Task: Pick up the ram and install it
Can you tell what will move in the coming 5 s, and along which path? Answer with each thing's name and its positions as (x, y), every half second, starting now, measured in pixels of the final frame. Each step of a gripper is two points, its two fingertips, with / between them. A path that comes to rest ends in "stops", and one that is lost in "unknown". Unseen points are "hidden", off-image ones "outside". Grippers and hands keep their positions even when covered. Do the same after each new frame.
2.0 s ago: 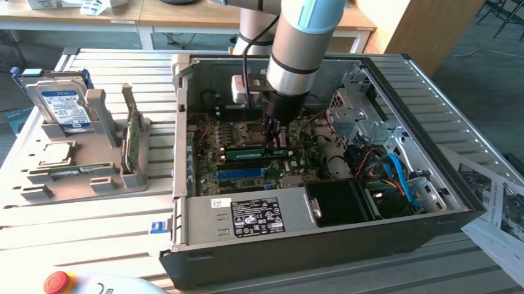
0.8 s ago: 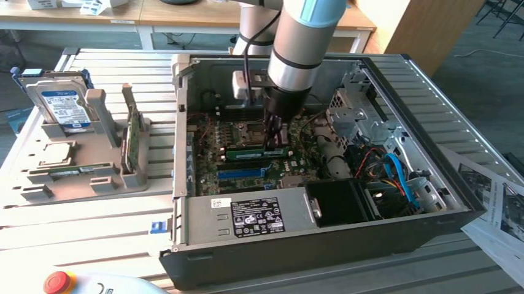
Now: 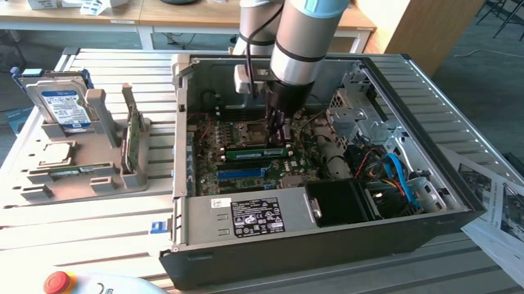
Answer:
gripper: (269, 143)/(269, 147) (270, 141)/(271, 144) (271, 138)/(272, 141) (272, 135)/(273, 138) (273, 131)/(274, 135) (274, 128)/(275, 132) (275, 124)/(276, 128) (276, 121)/(277, 124) (277, 117)/(278, 120) stops

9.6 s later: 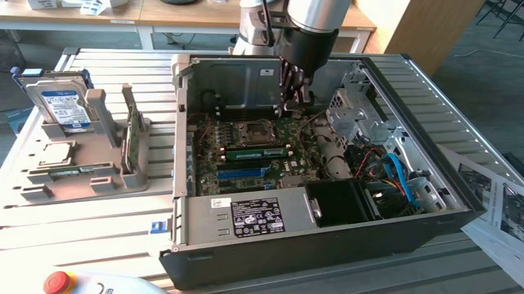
gripper: (283, 115)/(283, 116) (287, 116)/(287, 116) (290, 116)/(290, 116) (293, 116)/(293, 116) (296, 116)/(296, 116) (296, 116)/(296, 116) (296, 115)/(296, 115) (295, 114)/(295, 114) (295, 115)/(295, 115) (294, 117)/(294, 117) (294, 120)/(294, 120)

